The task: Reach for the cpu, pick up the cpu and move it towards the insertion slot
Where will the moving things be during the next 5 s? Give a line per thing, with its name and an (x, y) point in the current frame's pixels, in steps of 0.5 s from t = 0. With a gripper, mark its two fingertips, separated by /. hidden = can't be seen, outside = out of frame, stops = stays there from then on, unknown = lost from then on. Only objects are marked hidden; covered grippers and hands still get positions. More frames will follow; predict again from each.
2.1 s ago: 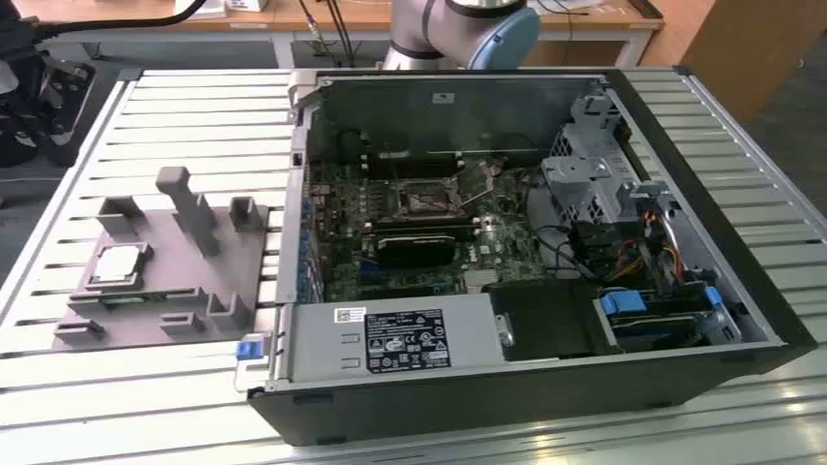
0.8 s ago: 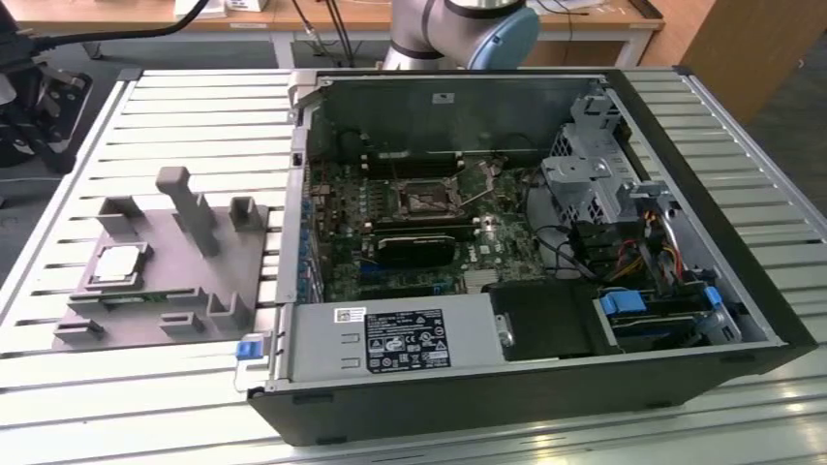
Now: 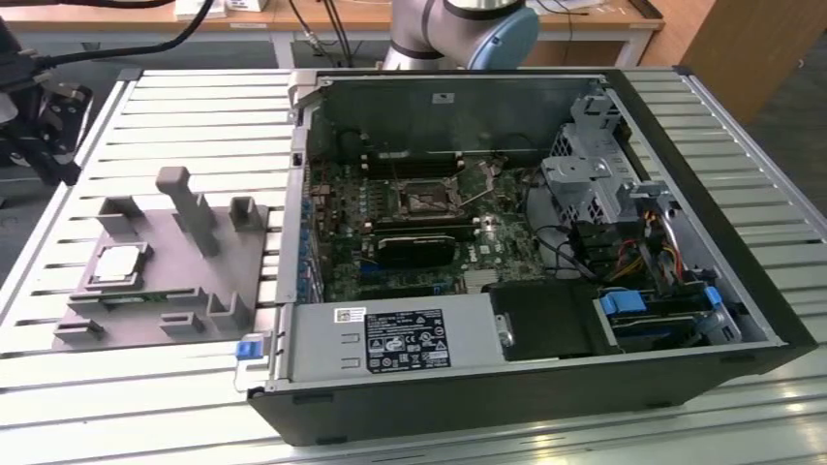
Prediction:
gripper: (75, 181)/(67, 181) (90, 187)/(57, 188) (102, 191)/(49, 193) (111, 196)/(42, 198) (113, 203)/(44, 206) (114, 211)/(46, 214) (115, 219)/(48, 222) (118, 226)/(52, 229) (123, 232)/(54, 235) (130, 236)/(53, 240) (133, 241)/(57, 245)

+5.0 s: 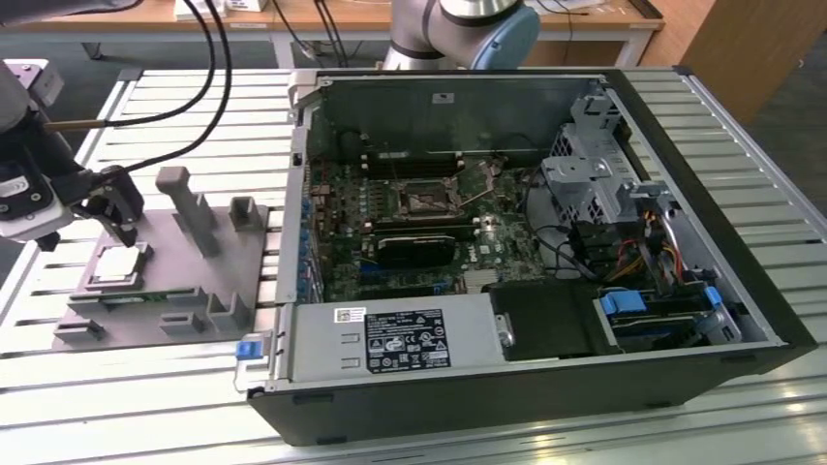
gripper: (133, 241)/(57, 245) (136, 246)/(62, 249) (139, 247)/(66, 250) (142, 249)/(70, 253) (144, 252)/(73, 256) (146, 253)/(76, 257) (148, 256)/(79, 259) (150, 257)/(83, 261) (152, 259)/(86, 262) (153, 262)/(88, 265) (150, 264)/(92, 267)

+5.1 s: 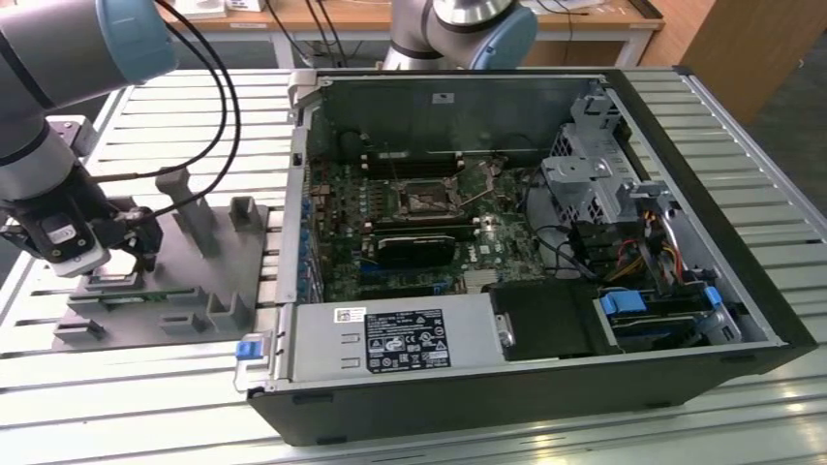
silver square CPU: (116, 264) (116, 264) (116, 264) (116, 263) (115, 262) (114, 261) (110, 256) (105, 251) (99, 245) (95, 241) (90, 236)
gripper: (150, 264)/(91, 267) (146, 264)/(95, 267) (145, 263)/(94, 266) (144, 263)/(92, 265) (142, 263)/(92, 265) (137, 262)/(96, 264) (134, 258)/(93, 260) (130, 253)/(87, 255) (125, 248)/(82, 250) (124, 246)/(80, 248) (119, 240)/(75, 242)

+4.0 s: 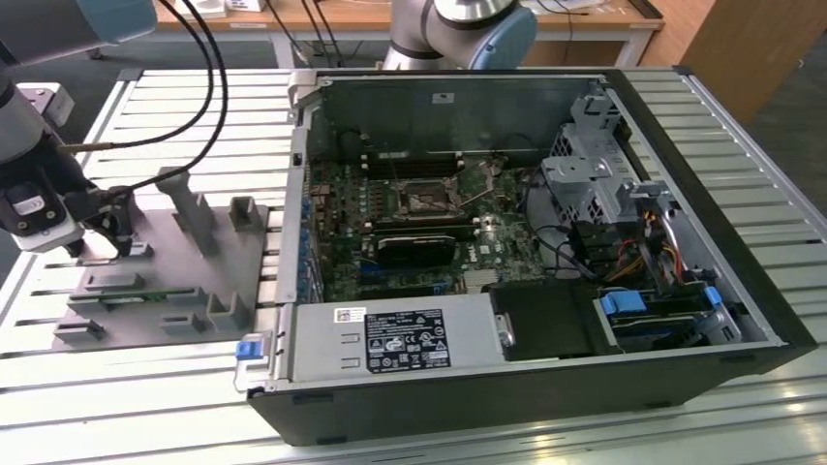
silver square CPU: (99, 245) (95, 241) (90, 236) (85, 231) (80, 226) (74, 220) (69, 215) (65, 210) (60, 205) (53, 197) (44, 187)
gripper: (125, 248)/(82, 250) (124, 246)/(80, 248) (119, 240)/(75, 242) (114, 235)/(69, 236) (110, 229)/(64, 231) (106, 224)/(59, 225) (101, 219)/(54, 220) (98, 214)/(49, 215) (94, 209)/(45, 211) (89, 202)/(38, 203) (81, 192)/(30, 193)

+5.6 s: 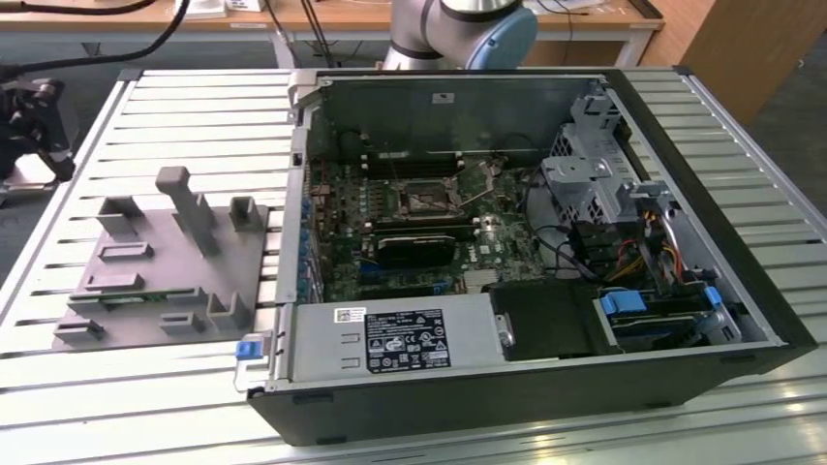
silver square CPU: (31, 172) (19, 157) (8, 146) (14, 140) (25, 137) (49, 135) (72, 133) (94, 131) (116, 129) (137, 128) (157, 128)
gripper: (70, 176)/(15, 177) (60, 163)/(3, 163) (51, 151)/outside (50, 144)/outside (67, 141)/(9, 141) (90, 139)/(33, 138) (118, 138)/(61, 138) (136, 138)/(81, 138) (160, 138)/(106, 137) (184, 137)/(130, 137) (201, 137)/(149, 137)

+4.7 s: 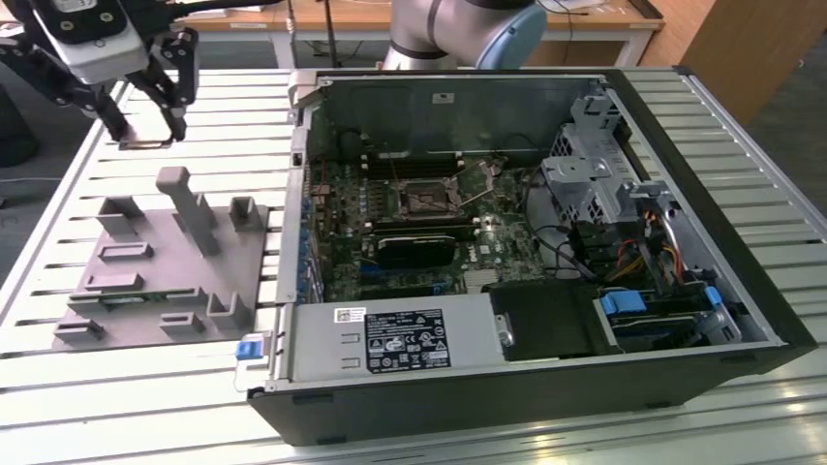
silver square CPU: (146, 128) (164, 128) (182, 127) (200, 127) (218, 127) (232, 126) (245, 126) (257, 125) (270, 125) (285, 125) (303, 124)
gripper: (191, 137)/(138, 137) (209, 137)/(156, 137) (229, 137)/(178, 137) (249, 137)/(198, 137) (265, 137)/(215, 137) (277, 137)/(227, 137) (289, 137)/(240, 136) (302, 136)/(253, 136) (314, 136)/(265, 136) (328, 136)/(280, 136) (346, 136)/(299, 136)

